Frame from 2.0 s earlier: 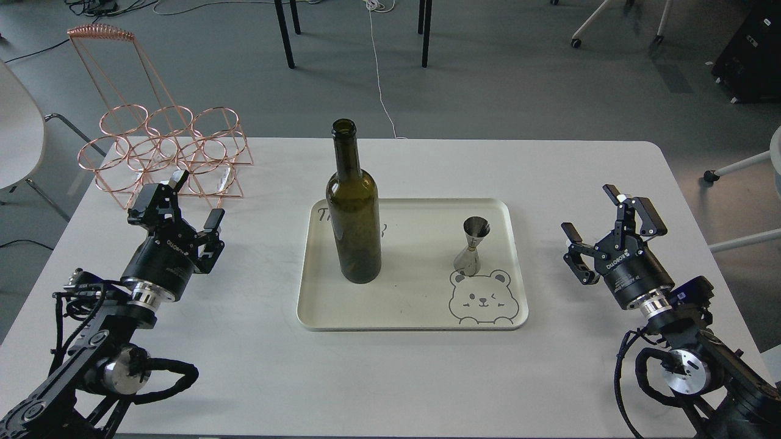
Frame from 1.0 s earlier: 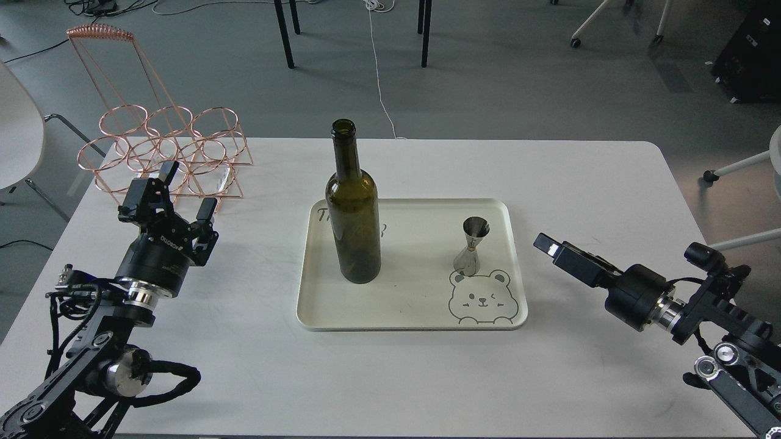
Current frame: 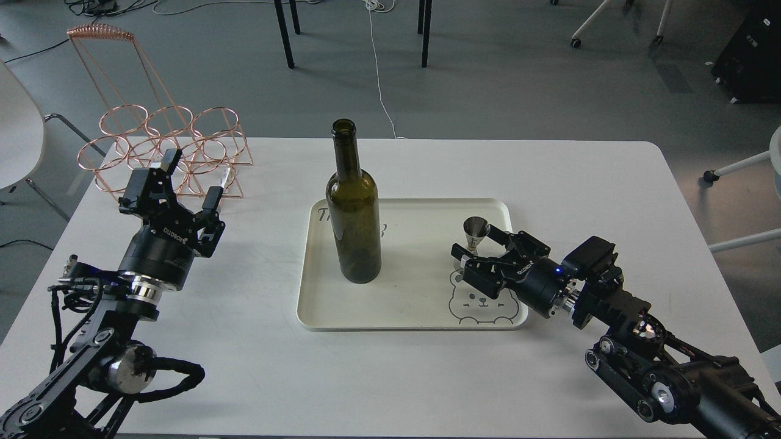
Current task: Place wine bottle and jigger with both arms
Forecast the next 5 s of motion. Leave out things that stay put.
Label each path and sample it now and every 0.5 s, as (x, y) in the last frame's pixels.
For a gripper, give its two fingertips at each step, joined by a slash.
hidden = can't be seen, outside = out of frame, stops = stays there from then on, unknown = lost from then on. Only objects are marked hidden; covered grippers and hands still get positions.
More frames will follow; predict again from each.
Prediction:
steel jigger: (471, 245) (471, 245) (471, 245) (481, 235) (549, 189) (611, 208) (615, 224) (616, 236) (615, 245) stops
robot's right gripper: (452, 248)/(482, 232) (452, 236)/(481, 220) (449, 239)/(468, 227) (456, 223)/(466, 216) (534, 168)/(546, 162) (596, 187)/(610, 183) (602, 204)/(616, 200) (603, 217)/(618, 213) (596, 227)/(627, 220) (603, 254)/(644, 244) (579, 269)/(614, 256)

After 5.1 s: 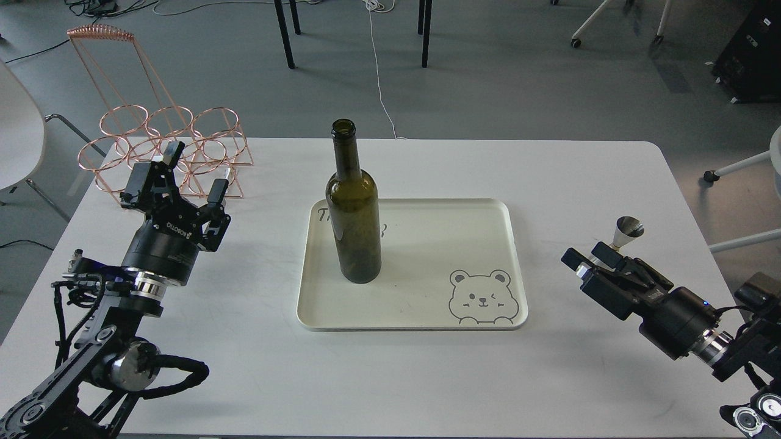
dark green wine bottle: (354, 213) (354, 213) (354, 213) (354, 213) (354, 213) (354, 213) (353, 196) (274, 50) (213, 62) (195, 67) (177, 73)
robot's left gripper: (182, 145)/(226, 179) (177, 142)/(212, 178) (235, 174)/(204, 161) (330, 170)/(299, 132) (370, 175)/(340, 139) (393, 165)/(377, 146) (388, 127)/(382, 121) outside outside outside outside
robot's right gripper: (566, 254)/(593, 248) (595, 118)/(555, 158) (554, 164)/(522, 202) (553, 166)/(522, 204) (553, 167)/(521, 205) (554, 169)/(522, 207) (550, 175)/(520, 213) (551, 179)/(521, 217) (547, 183)/(520, 220) stops

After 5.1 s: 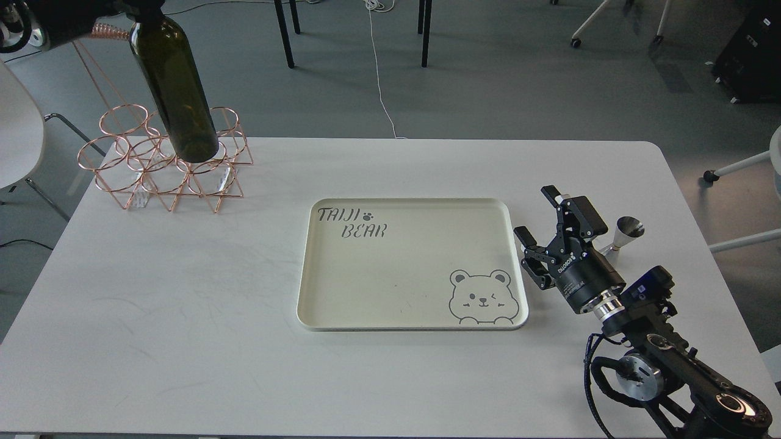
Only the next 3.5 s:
dark green wine bottle: (172, 74) (178, 82) (181, 90) (185, 108) (194, 133) stops
robot's left gripper: outside outside outside (185, 21)/(180, 19) (193, 53)/(183, 50) (208, 60)/(170, 49) outside outside/(261, 36)
robot's right gripper: (546, 188)/(519, 225) (546, 188)/(519, 225) (547, 191)/(520, 228) (543, 192)/(515, 229) (543, 195)/(515, 232) (542, 196)/(515, 233) (543, 197)/(516, 233) (566, 174)/(531, 208)

